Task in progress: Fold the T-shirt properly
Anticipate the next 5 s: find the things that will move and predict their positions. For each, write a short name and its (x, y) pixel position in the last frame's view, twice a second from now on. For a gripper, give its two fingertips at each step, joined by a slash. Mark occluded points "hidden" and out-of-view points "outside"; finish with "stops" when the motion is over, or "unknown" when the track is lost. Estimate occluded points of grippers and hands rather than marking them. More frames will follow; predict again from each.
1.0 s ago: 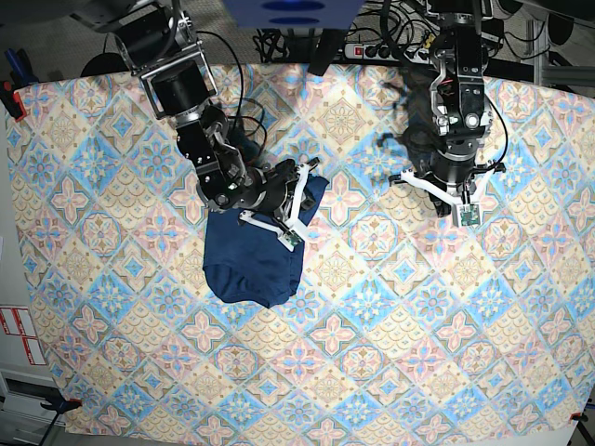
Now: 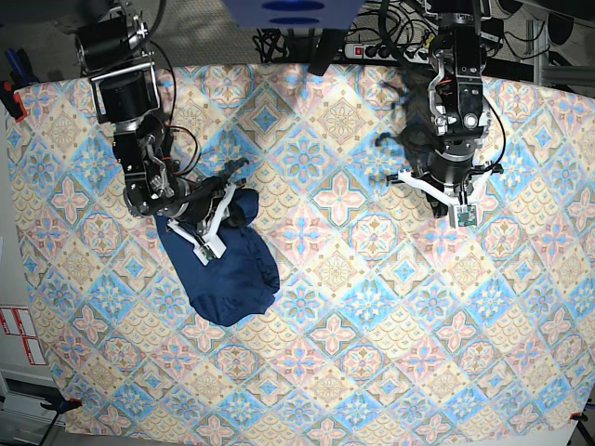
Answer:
robot's left gripper: (431, 208)/(431, 208) (423, 206)/(423, 206) (423, 205)/(423, 205) (422, 201)/(422, 201) (419, 203)/(419, 203) (420, 202)/(420, 202) (420, 207)/(420, 207) (420, 207)/(420, 207) (420, 203)/(420, 203) (419, 182)/(419, 182) (434, 123)/(434, 123)
robot's right gripper: (232, 202)/(231, 202) (251, 205)/(251, 205) (248, 234)/(248, 234) (238, 283)/(238, 284) (278, 265)/(278, 265) (277, 288)/(277, 288) (257, 278)/(256, 278) (258, 278)/(258, 278) (277, 281)/(277, 281) (214, 252)/(214, 252) (130, 152)/(130, 152)

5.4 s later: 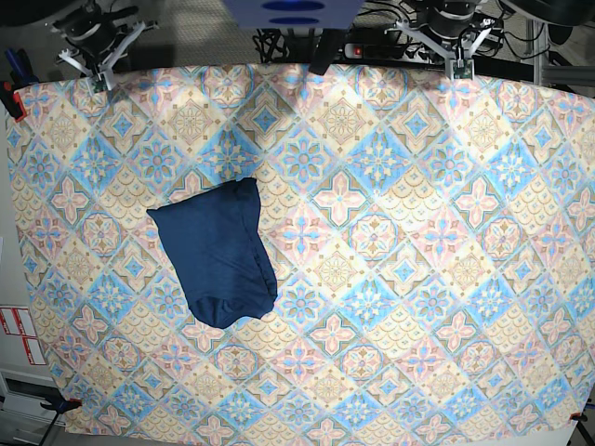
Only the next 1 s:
robot's left gripper: (429, 52)/(429, 52) outside outside
robot's right gripper: (124, 60)/(124, 60) outside outside

